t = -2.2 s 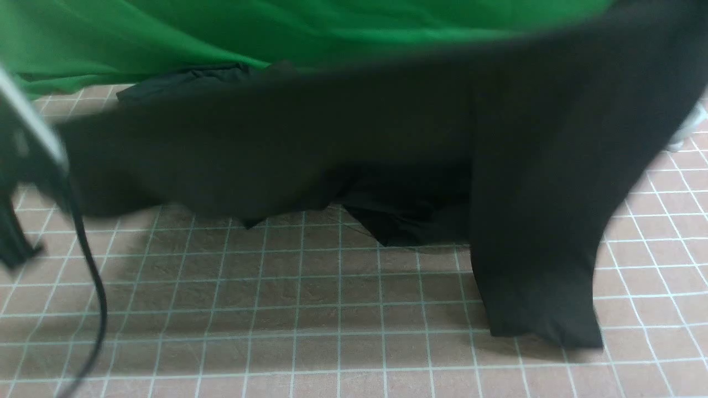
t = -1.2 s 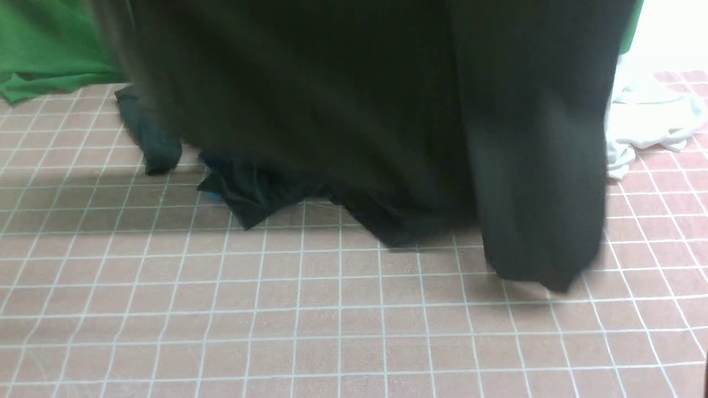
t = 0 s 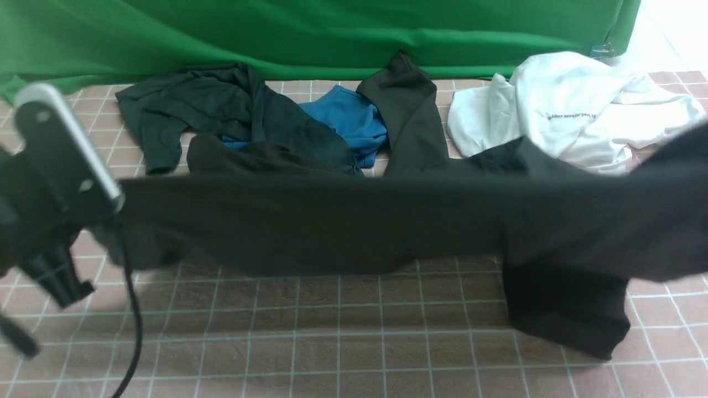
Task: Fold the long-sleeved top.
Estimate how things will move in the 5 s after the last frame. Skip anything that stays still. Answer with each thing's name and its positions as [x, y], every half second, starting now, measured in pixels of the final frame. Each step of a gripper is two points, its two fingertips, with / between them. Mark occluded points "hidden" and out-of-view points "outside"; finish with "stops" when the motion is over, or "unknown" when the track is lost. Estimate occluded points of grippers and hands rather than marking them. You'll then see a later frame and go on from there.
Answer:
dark grey long-sleeved top: [415, 216] [390, 254] [371, 285] stops
robot's left gripper: [84, 187]/[87, 190] [61, 336]/[63, 340] [80, 363]/[82, 367] outside [73, 397]/outside [72, 393]/[73, 397] [75, 393]/[76, 397] stops
robot's right gripper: outside [685, 391]/[694, 389] outside [587, 326]/[634, 315] outside [535, 320]/[574, 299] [554, 355]/[564, 346] outside [514, 387]/[558, 366] [537, 387]/[547, 380] [649, 348]/[658, 346]

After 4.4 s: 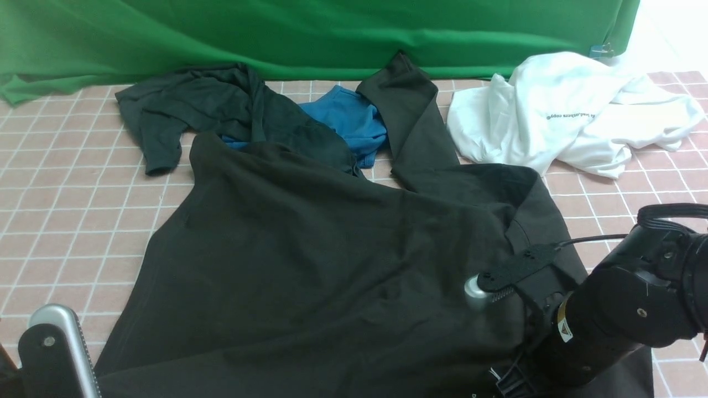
robot's left gripper: [76, 388]/[77, 393] [75, 387]/[77, 391] outside outside outside [74, 395]/outside [75, 393]/[76, 397] [75, 390]/[76, 394] stops
robot's right gripper: [527, 391]/[548, 379] [627, 350]/[635, 347] outside [558, 220]/[566, 217] [572, 243]/[574, 242] [622, 165]/[625, 164] [589, 231]/[591, 230] [566, 282]/[569, 280] outside outside outside

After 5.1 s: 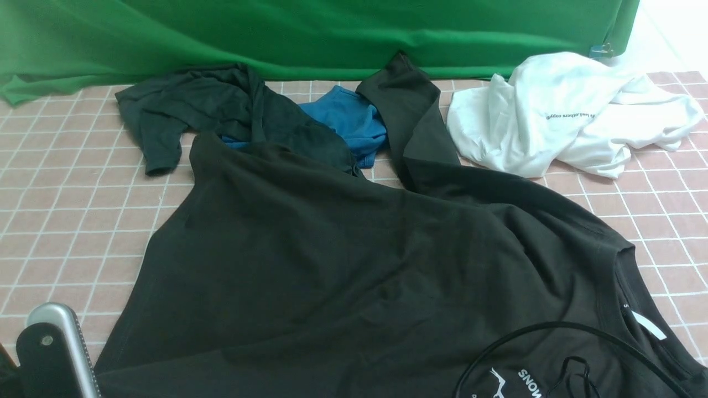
dark grey long-sleeved top: [383, 286] [382, 285] [384, 279] [396, 258] [396, 258] [396, 258] [396, 258] [396, 261] [394, 269] [390, 276] [385, 283]
robot's left gripper: [76, 385]/[78, 389] [76, 375]/[78, 379] [84, 336]/[86, 340] [136, 274]/[138, 277] [143, 275]/[145, 278] [144, 271]/[146, 274] [144, 272]/[147, 275] [121, 266]/[123, 269] [110, 266]/[113, 270] [97, 293]/[99, 297] [58, 374]/[59, 378]
robot's right gripper: outside outside [517, 307]/[519, 302] [501, 178]/[504, 175] [554, 228]/[594, 208] outside/[551, 371] [534, 375]/[550, 360] outside outside outside outside

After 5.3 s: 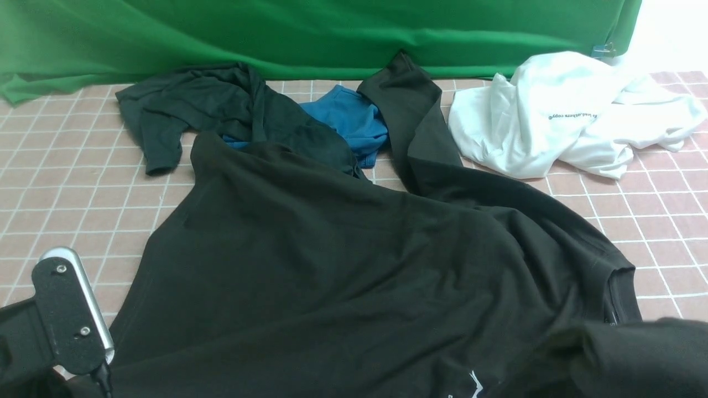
robot's left gripper: [48, 393]/[50, 397] [56, 387]/[57, 391] [70, 360]/[72, 363] [56, 396]/outside outside outside outside outside outside outside outside
robot's right gripper: outside [501, 240]/[510, 229] [396, 192]/[400, 184] [280, 196]/[284, 188] [228, 207]/[232, 200] [212, 221]/[228, 189] [429, 187]/[455, 161] outside outside outside outside

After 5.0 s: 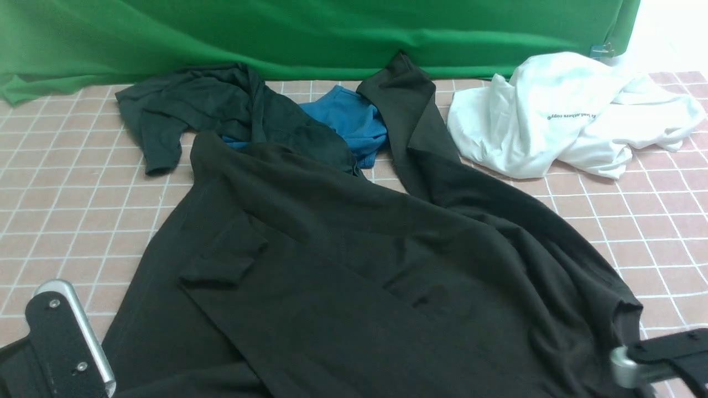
robot's right gripper: outside outside [559, 210]/[595, 202] [446, 45]/[483, 34] [425, 62]/[456, 55] [414, 90]/[440, 84] [427, 83]/[429, 82] [429, 8]/[431, 7] [407, 25]/[408, 24] [322, 82]/[324, 81] [312, 330]/[336, 282]

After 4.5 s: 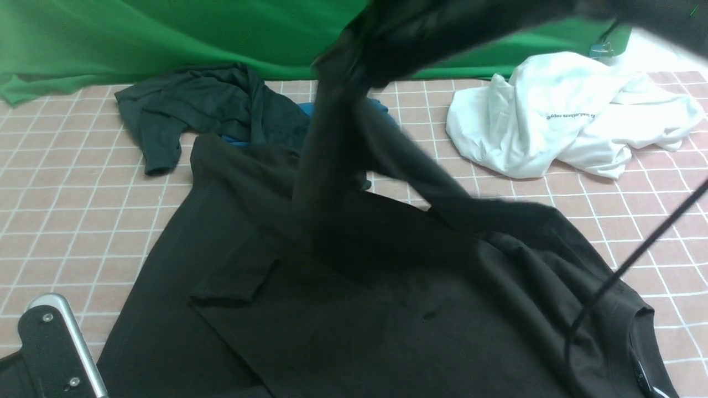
dark grey long-sleeved top: [365, 290] [365, 298] [365, 303] stops
robot's right gripper: [322, 82]/[324, 81] [312, 330]/[336, 282] [260, 237]/[267, 230] [258, 344]/[260, 342] [246, 307]/[248, 305] [252, 292]/[253, 290] [216, 238]/[217, 236] [271, 165]/[276, 161] [382, 222]/[420, 218] [371, 235]/[407, 230] [367, 247]/[376, 244]

